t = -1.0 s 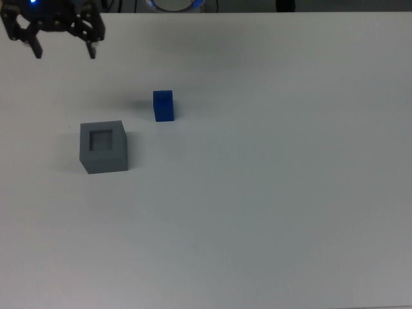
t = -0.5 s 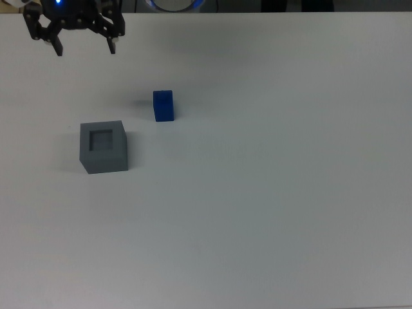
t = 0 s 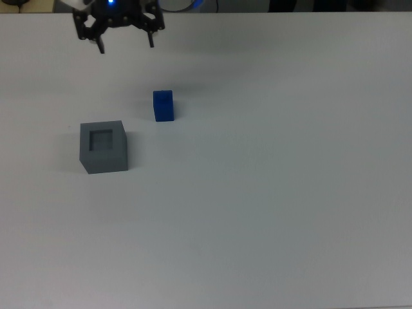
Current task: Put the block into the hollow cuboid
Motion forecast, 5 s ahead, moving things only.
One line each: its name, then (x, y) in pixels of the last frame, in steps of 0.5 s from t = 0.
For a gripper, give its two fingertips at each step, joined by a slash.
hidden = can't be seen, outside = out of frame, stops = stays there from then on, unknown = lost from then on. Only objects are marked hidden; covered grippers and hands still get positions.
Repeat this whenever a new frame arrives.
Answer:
blue block: (164, 106) (164, 106) (164, 106) (164, 106) (164, 106) (164, 106) (159, 111) (135, 115) (109, 118) (97, 127) (97, 130)
gripper: (107, 51)/(151, 44) (140, 65)/(180, 56) (148, 83)/(186, 74) (149, 96)/(185, 87) (148, 99)/(183, 89) (148, 101)/(175, 94) (149, 104)/(168, 99) (127, 106)/(150, 102) (89, 104)/(113, 102) (84, 116)/(108, 114) (85, 119)/(108, 117)

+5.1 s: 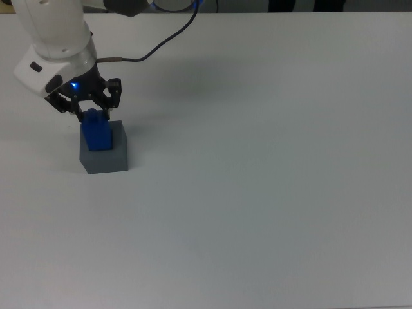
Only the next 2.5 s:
gripper: (85, 119)/(108, 117) (84, 120)/(106, 118) (85, 121)/(108, 119) (74, 120)/(116, 116) (69, 109)/(113, 107) (70, 83)/(117, 83)

